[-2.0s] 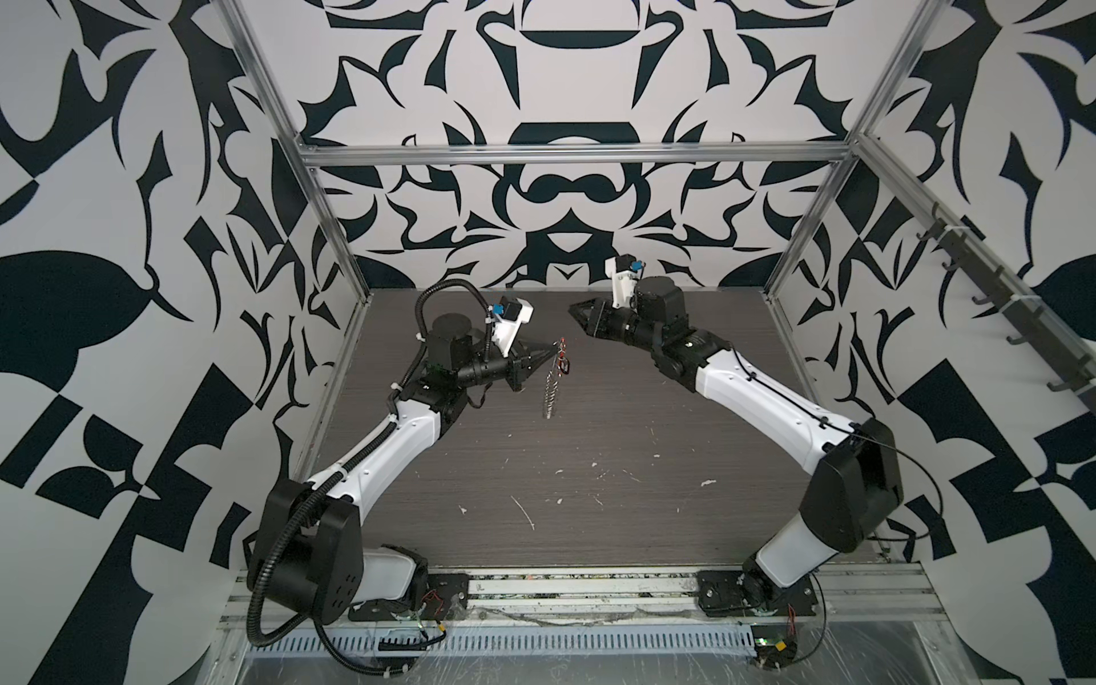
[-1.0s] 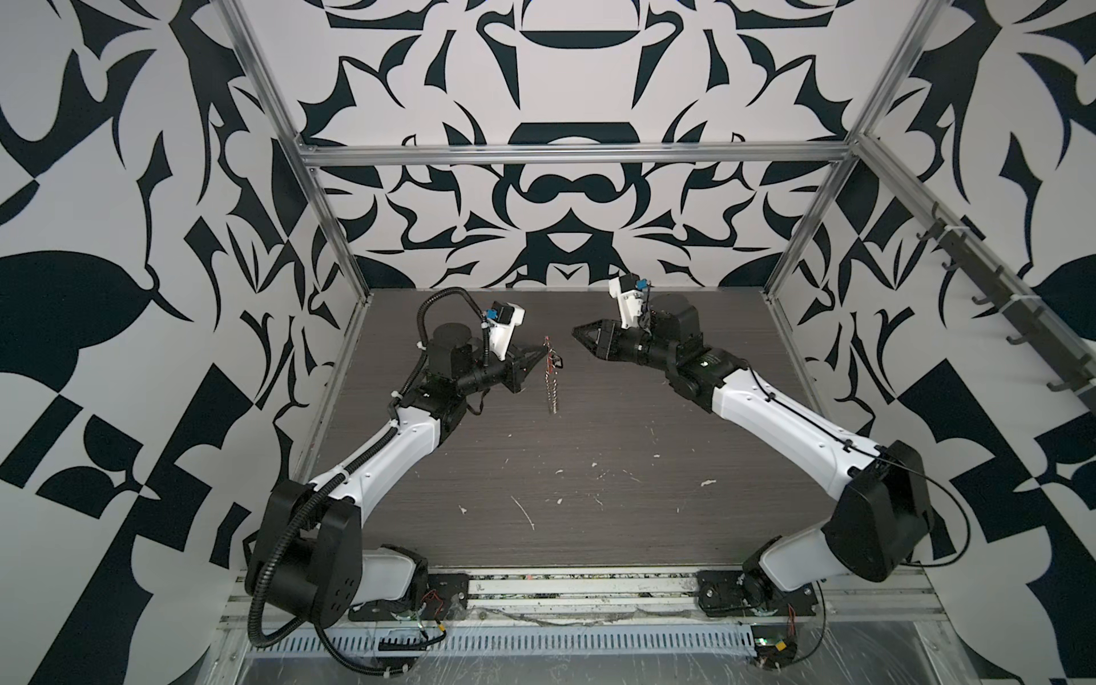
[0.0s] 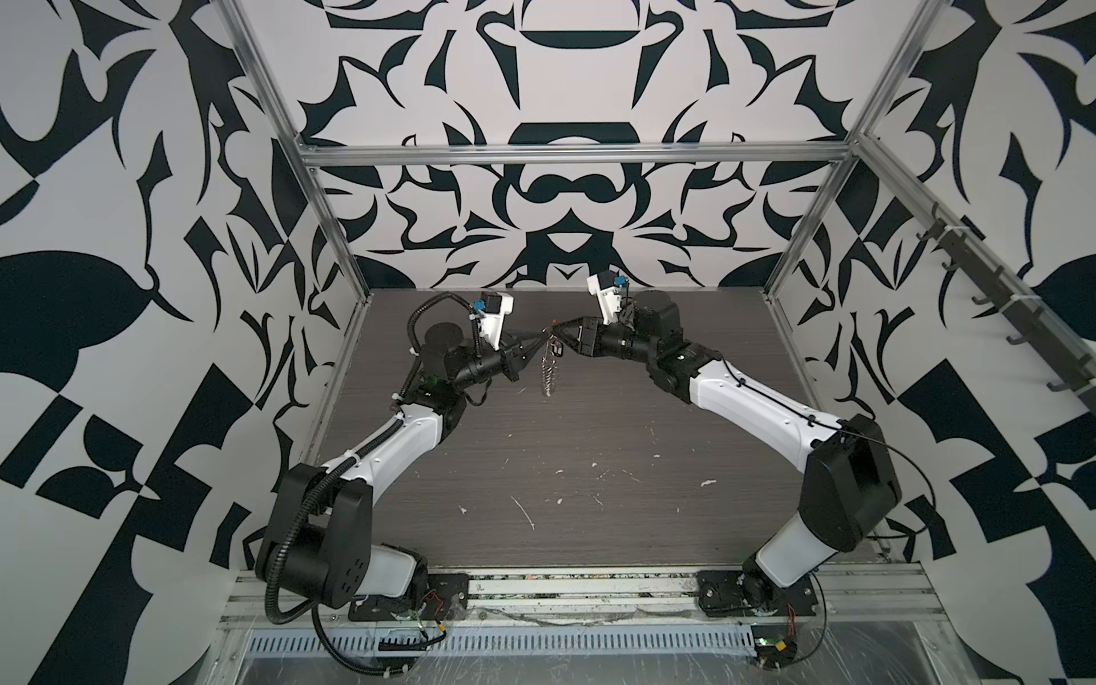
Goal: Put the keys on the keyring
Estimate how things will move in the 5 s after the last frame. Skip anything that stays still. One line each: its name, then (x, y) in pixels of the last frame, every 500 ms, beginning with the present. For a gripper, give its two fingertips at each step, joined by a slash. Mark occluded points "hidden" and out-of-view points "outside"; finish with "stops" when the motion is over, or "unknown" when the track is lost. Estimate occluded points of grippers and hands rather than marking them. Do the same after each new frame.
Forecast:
large metal keyring with red handle: (550, 360) (548, 349) (540, 347) (547, 361) (551, 368) (561, 377) (552, 375) (547, 375) stops
robot's left gripper: (547, 334)/(547, 334) (544, 325)/(544, 325) (543, 321)/(543, 321) (543, 327)/(549, 331) (540, 332)/(545, 342) (534, 345)/(538, 353) (539, 342)/(540, 347) (540, 344)/(541, 350) (539, 342)/(541, 350) (535, 340)/(537, 348) (525, 338)/(527, 346)
robot's right gripper: (552, 329)/(559, 329) (545, 323)/(550, 323) (544, 321)/(544, 321) (547, 328)/(547, 328) (560, 346)/(560, 345) (560, 345)/(560, 345) (548, 345)/(549, 345) (546, 346)/(546, 346) stops

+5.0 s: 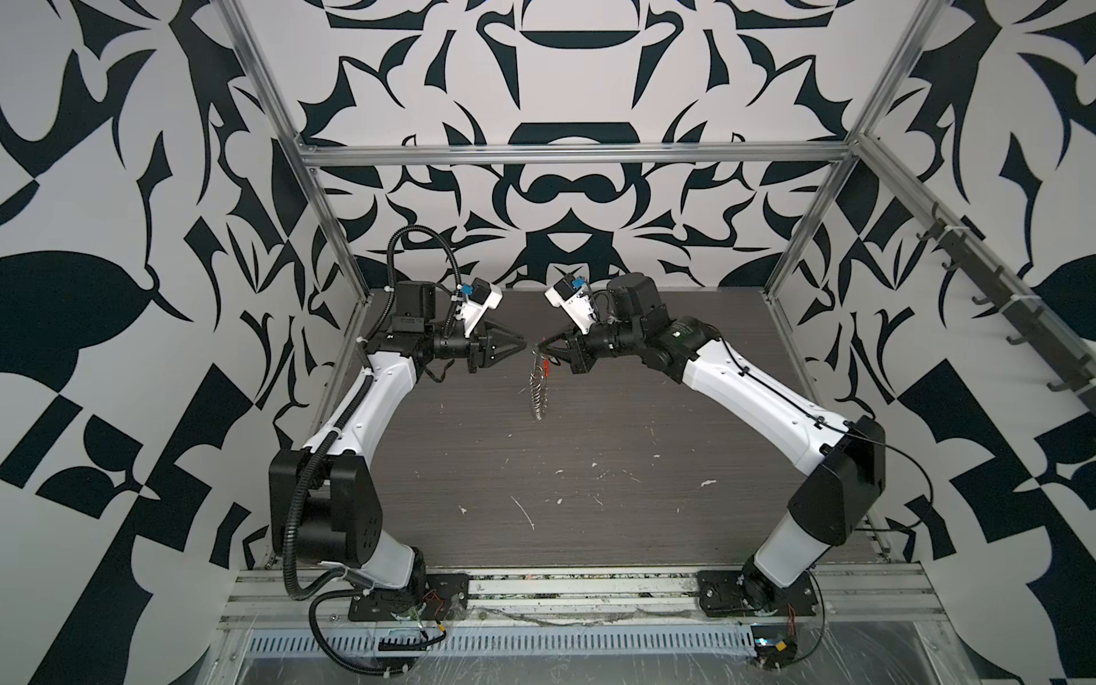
large metal keyring with red handle: (541, 380) (538, 378) (535, 377) (538, 376) (540, 373) (542, 362) (545, 348) stops
black-headed key: (551, 358) (550, 358) (547, 357) (548, 358) (548, 355) (548, 341) (557, 327) (554, 325) stops
robot's left gripper: (524, 338)/(527, 345) (528, 340)/(529, 347) (531, 345)/(532, 351) (532, 347)/(532, 347) (533, 345)/(533, 345) (538, 333)/(538, 333) (541, 317)/(541, 317) (541, 313)/(541, 313) (540, 305)/(540, 305) stops
robot's right gripper: (539, 348)/(540, 348) (538, 347)/(538, 347) (535, 347)/(535, 347) (535, 345)/(535, 345) (533, 344)/(539, 339) (557, 325)/(568, 320) (559, 313)/(565, 313) (551, 311)/(553, 311) (550, 311)/(550, 311) (543, 312)/(544, 312) (553, 315)/(557, 315)

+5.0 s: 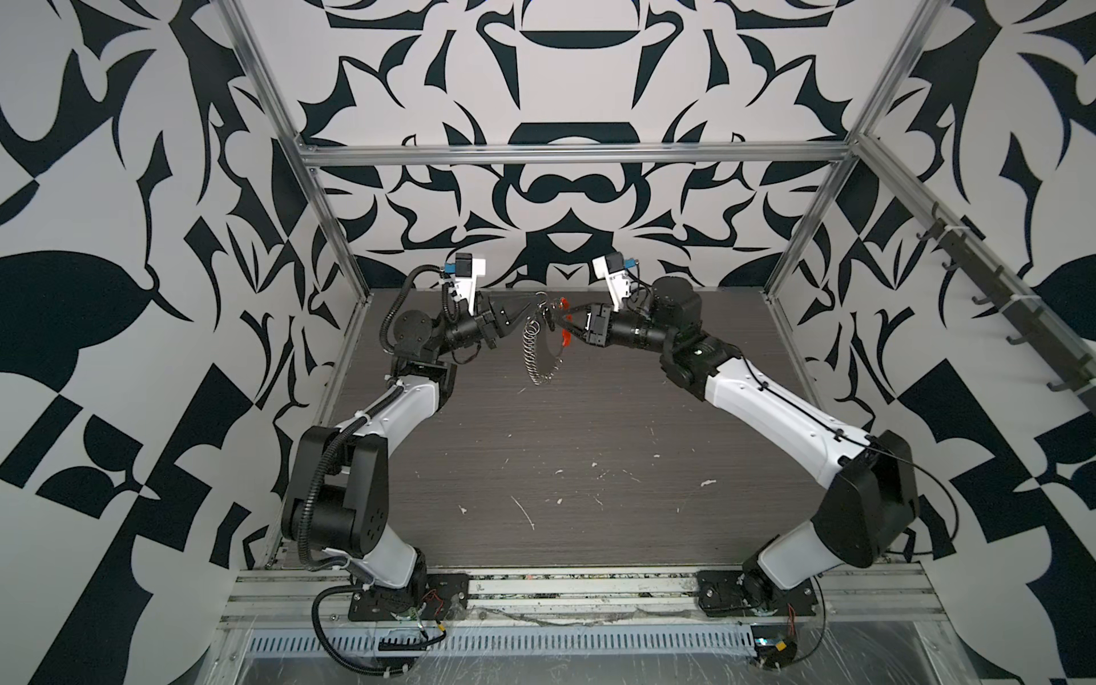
large metal keyring with red handle: (546, 341) (543, 336) (539, 341) (541, 342) (542, 343) (543, 343) (545, 336) (547, 333) (550, 347) (553, 361) (551, 368)
black-headed key: (550, 319) (548, 319) (548, 319) (548, 318) (548, 317) (548, 317) (547, 319) (547, 322) (552, 332) (556, 342) (556, 346)
robot's left gripper: (537, 298)/(537, 298) (537, 298)/(537, 298) (537, 299)/(537, 299) (539, 300)/(539, 300) (540, 300)/(540, 300) (541, 301)/(541, 301) (541, 301)/(541, 301) (542, 301)/(543, 306) (546, 315)/(547, 319) (547, 326)/(549, 333) (548, 331)/(549, 335)

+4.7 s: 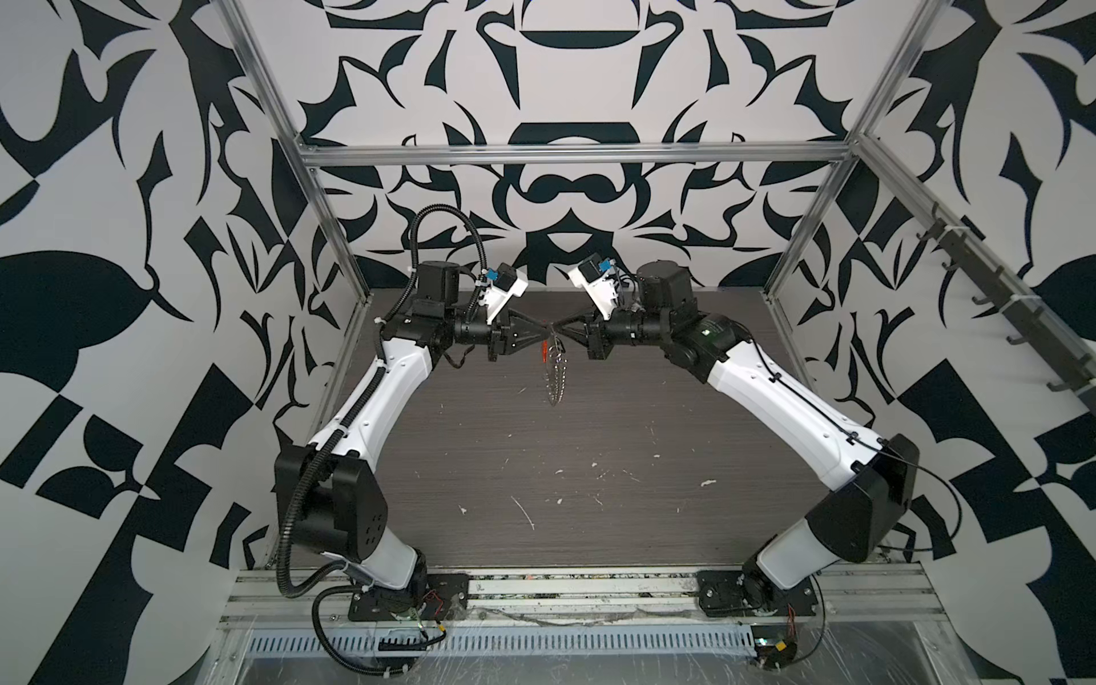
large metal keyring with red handle: (555, 366) (549, 369) (548, 369) (555, 362) (556, 345) stops
black-headed key: (558, 346) (554, 346) (553, 347) (557, 342) (559, 327) (558, 317) (557, 314) (562, 311) stops
robot's left gripper: (548, 329)/(549, 334) (548, 332)/(549, 335) (547, 333)/(547, 333) (551, 338)/(551, 338) (550, 315)/(550, 315) stops
robot's right gripper: (554, 327)/(554, 327) (548, 329)/(548, 329) (548, 329)/(548, 329) (554, 326)/(562, 320) (580, 303)/(588, 302) (552, 315)/(558, 314) (547, 320)/(551, 318) (562, 317)/(562, 317) (563, 319)/(563, 319) stops

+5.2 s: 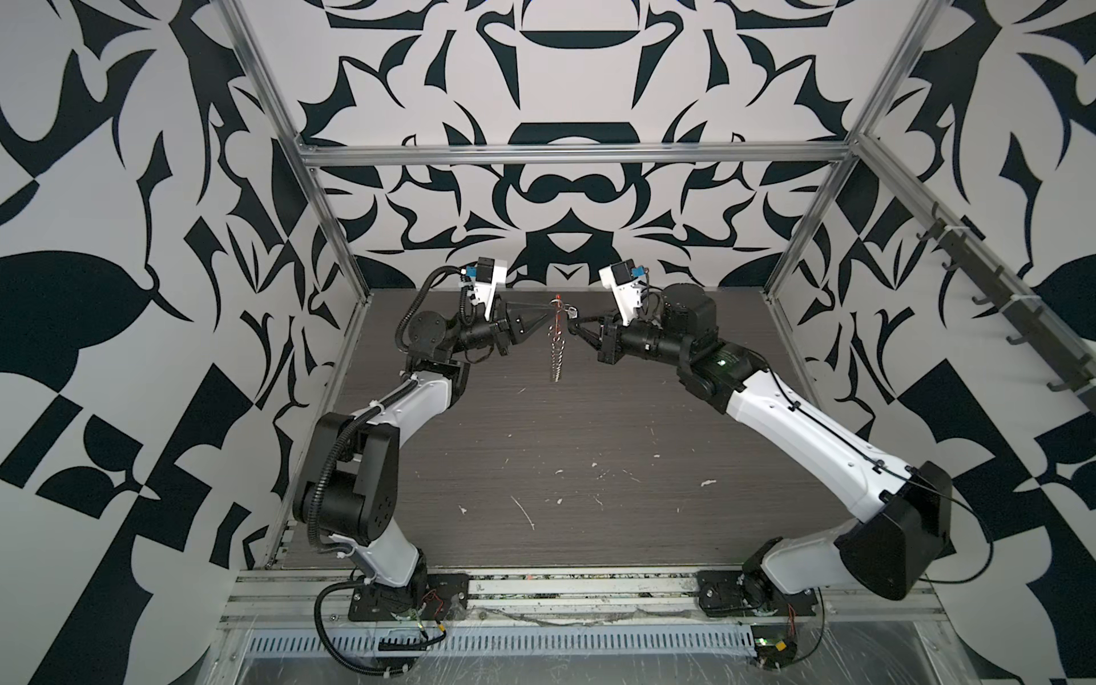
large metal keyring with red handle: (558, 337) (562, 354) (567, 378) (590, 386) (608, 391) (611, 401) stops
black-headed key: (570, 315) (573, 330) (578, 363) (590, 382) (594, 393) (586, 406) stops
robot's left gripper: (553, 309)/(553, 309) (550, 309)/(550, 309) (556, 350)/(556, 350) (596, 357)/(596, 357) (579, 401)/(580, 401) (567, 400)/(582, 413) (531, 361)/(561, 381) (497, 387)/(533, 398) (471, 390)/(510, 386) (446, 387)/(489, 380) (420, 366)/(464, 370)
robot's right gripper: (572, 322)/(573, 322) (574, 325)/(583, 322) (614, 348)/(624, 345) (641, 354)/(652, 352) (643, 359)/(654, 357) (649, 369)/(662, 367) (733, 360)/(761, 367) (731, 396)/(757, 402) (719, 393)/(747, 398) (699, 392)/(743, 396) (698, 392)/(742, 396)

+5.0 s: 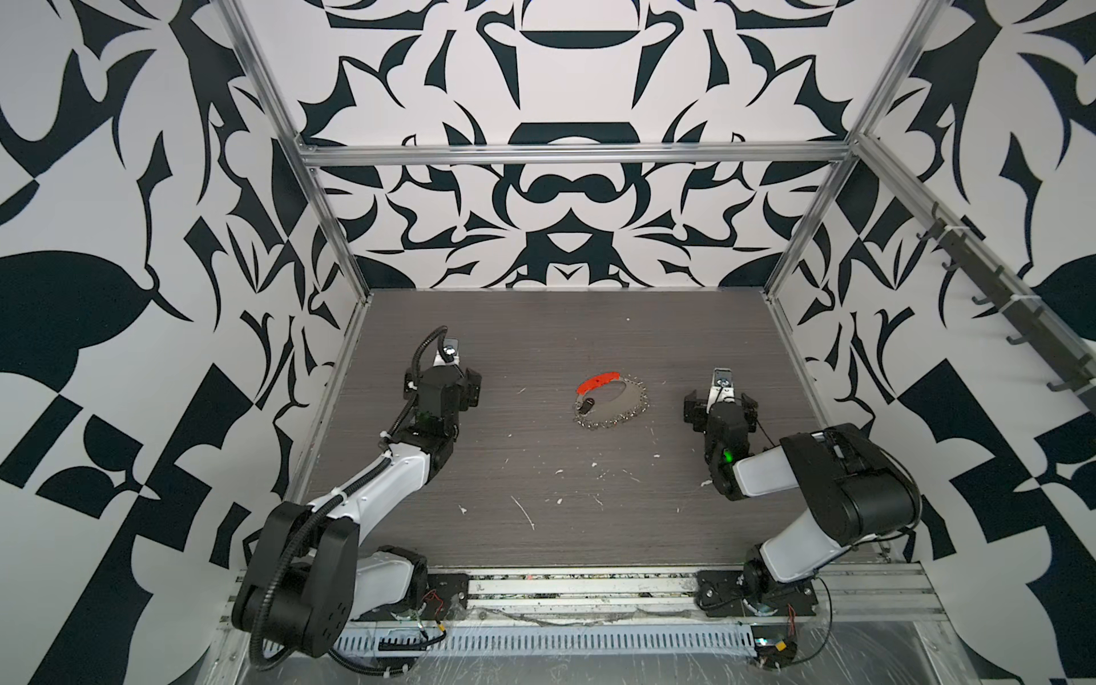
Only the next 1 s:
robot's left gripper: (420, 366)/(464, 370) (400, 393)/(443, 390) (388, 390)/(430, 381)

